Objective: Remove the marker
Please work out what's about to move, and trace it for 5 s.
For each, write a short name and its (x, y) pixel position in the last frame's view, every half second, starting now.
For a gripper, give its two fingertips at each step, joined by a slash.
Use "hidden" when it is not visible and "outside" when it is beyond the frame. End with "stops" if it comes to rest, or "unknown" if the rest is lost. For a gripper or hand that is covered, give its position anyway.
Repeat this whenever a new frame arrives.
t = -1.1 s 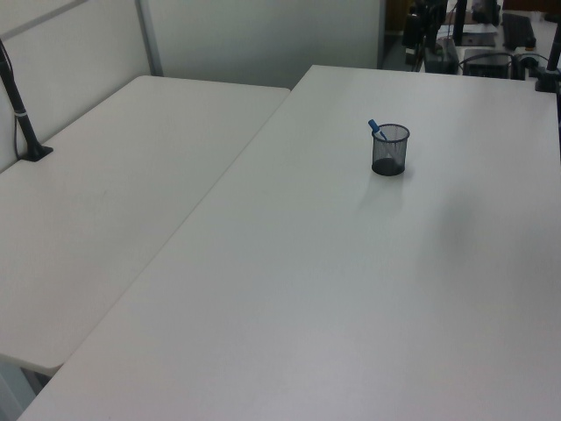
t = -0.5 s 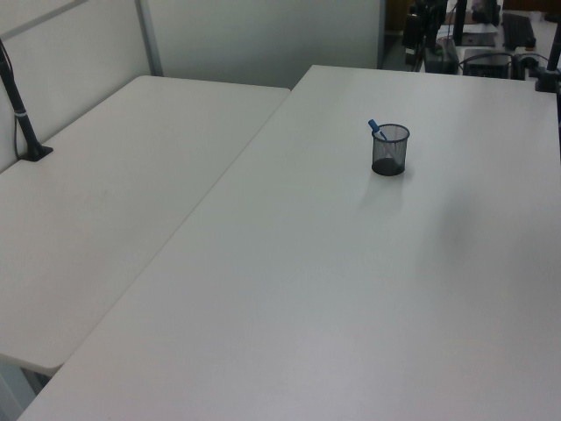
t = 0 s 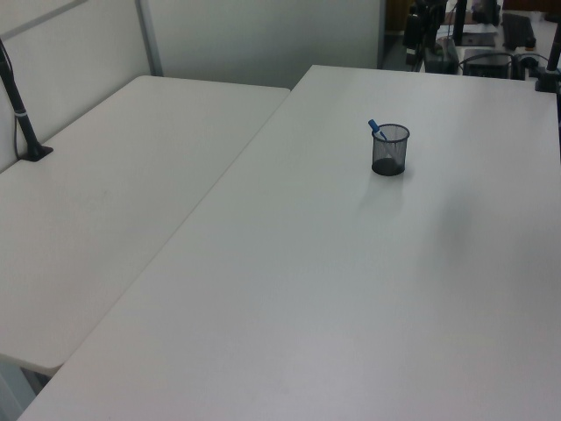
blue and white marker: (385, 144) (385, 144) (385, 144) (385, 144) (386, 142) (388, 136) (390, 104) (400, 80) (409, 127) (408, 179) (402, 202)
gripper: (427, 47)/(410, 64) (415, 52)/(410, 72) (382, 83)/(376, 104) (372, 109)/(366, 128) (370, 124)/(368, 132) (369, 122)/(368, 127) (373, 79)/(371, 83) (384, 55)/(382, 58) (388, 105)/(386, 108) (386, 164)/(383, 168) (374, 190)/(372, 194)

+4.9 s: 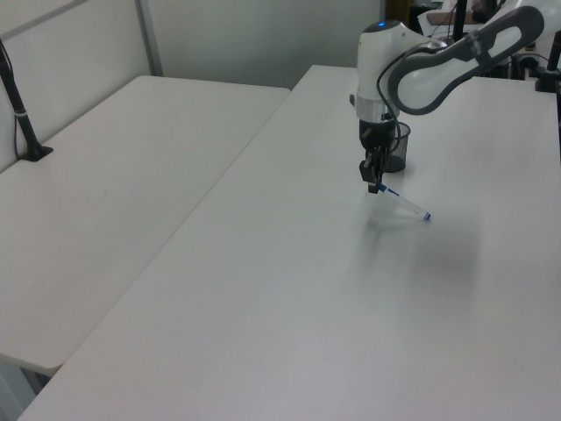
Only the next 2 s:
blue and white marker: (402, 201) (403, 207) (399, 213) stops
gripper: (375, 188)/(373, 191) (373, 200)/(370, 204) (371, 186)/(363, 201) (385, 127)/(371, 147) (428, 64)/(409, 79)

